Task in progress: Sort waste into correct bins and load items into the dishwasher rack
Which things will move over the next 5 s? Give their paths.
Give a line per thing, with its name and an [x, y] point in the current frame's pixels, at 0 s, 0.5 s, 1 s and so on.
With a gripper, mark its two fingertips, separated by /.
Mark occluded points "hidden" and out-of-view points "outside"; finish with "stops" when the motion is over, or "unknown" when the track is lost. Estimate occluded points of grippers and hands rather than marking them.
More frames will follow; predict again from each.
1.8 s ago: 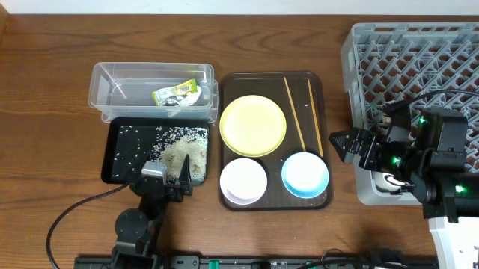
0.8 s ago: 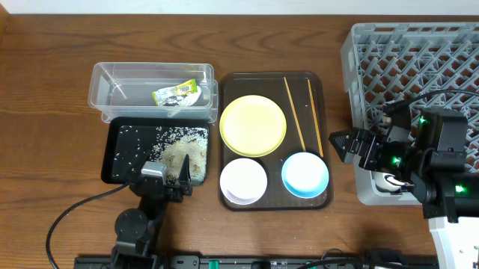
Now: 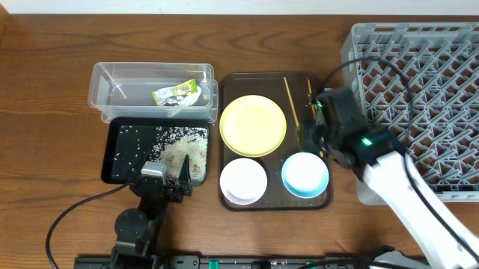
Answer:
wooden chopstick: [295, 114] [295, 114] [302, 114] [341, 84] [373, 85] [373, 93] [368, 103] [367, 105] [367, 105] hidden [367, 105]
wooden chopstick: [315, 118] [315, 118] [315, 118] [315, 118] [315, 118] [315, 118] [315, 118] [311, 118] [313, 112] [346, 89] [381, 94]
robot's right gripper: [298, 131]/[315, 130] [297, 130]/[309, 130] [307, 130]/[307, 130] [346, 106]/[346, 106] [382, 101]/[382, 101] [366, 106]/[383, 106] [307, 110]/[325, 106] [304, 123]/[317, 122] [308, 126]/[308, 126] [368, 90]/[368, 90] [374, 102]/[385, 102]

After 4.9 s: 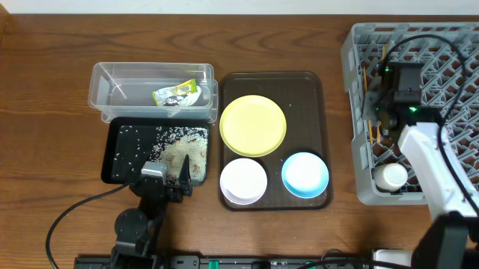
wooden chopstick: [381, 94] hidden [368, 106] [368, 106] [368, 106] [368, 106] [368, 106] [368, 106] hidden hidden [368, 106]
light blue bowl: [305, 175] [305, 175] [305, 175] [305, 175] [314, 151] [361, 119] [434, 109] [436, 117] [414, 118] [409, 122] hidden
robot's right gripper: [380, 101]/[381, 101] [338, 105]/[356, 102] [321, 148]/[331, 147] [322, 172]/[327, 172] [325, 169]/[325, 169] [415, 117]/[415, 117] [450, 119]/[450, 119] [450, 124]/[450, 124] [422, 125]/[422, 125] [408, 135]/[412, 135] [368, 143]/[386, 144]

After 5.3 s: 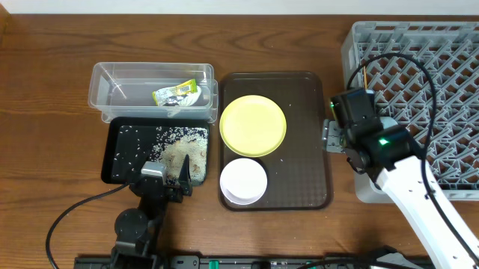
pale pink bowl: [243, 181] [243, 181] [246, 183] [297, 141] [353, 95] [375, 89] [398, 83] [403, 81] [396, 83] [390, 84] [378, 96]
robot's right gripper: [330, 131]/[361, 134] [275, 154]/[296, 149] [267, 179]/[268, 179] [302, 147]/[302, 147] [423, 95]/[423, 95] [441, 88]/[441, 88] [428, 87]/[428, 87] [421, 74]/[421, 74] [426, 78]/[426, 78] [393, 87]/[398, 85] [345, 100]/[367, 93]

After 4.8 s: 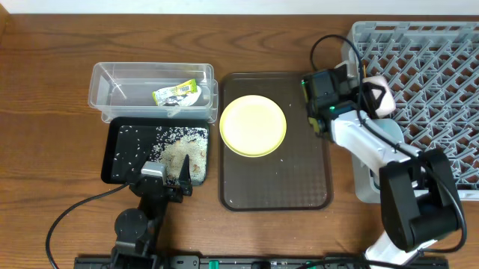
yellow plate: [253, 126] [253, 126] [253, 126] [272, 131] [370, 82] [463, 78] [448, 89] [433, 100] [424, 106] stops
robot's right gripper: [363, 98]/[381, 91] [294, 112]/[315, 105] [276, 143]/[290, 141] [294, 138]/[294, 138] [429, 93]/[429, 93] outside [457, 101]/[457, 101] [389, 92]/[420, 85] [286, 128]/[329, 109] [286, 157]/[324, 130] [335, 162]/[377, 149]

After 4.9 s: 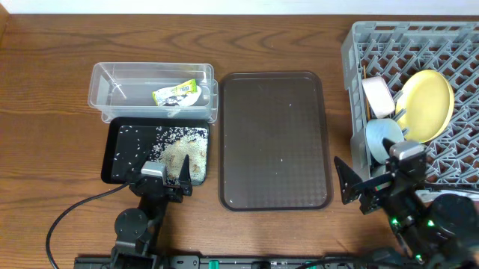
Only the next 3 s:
robot's right gripper: [335, 158]/[379, 142] [326, 169]/[363, 155] [315, 169]/[350, 152] stops

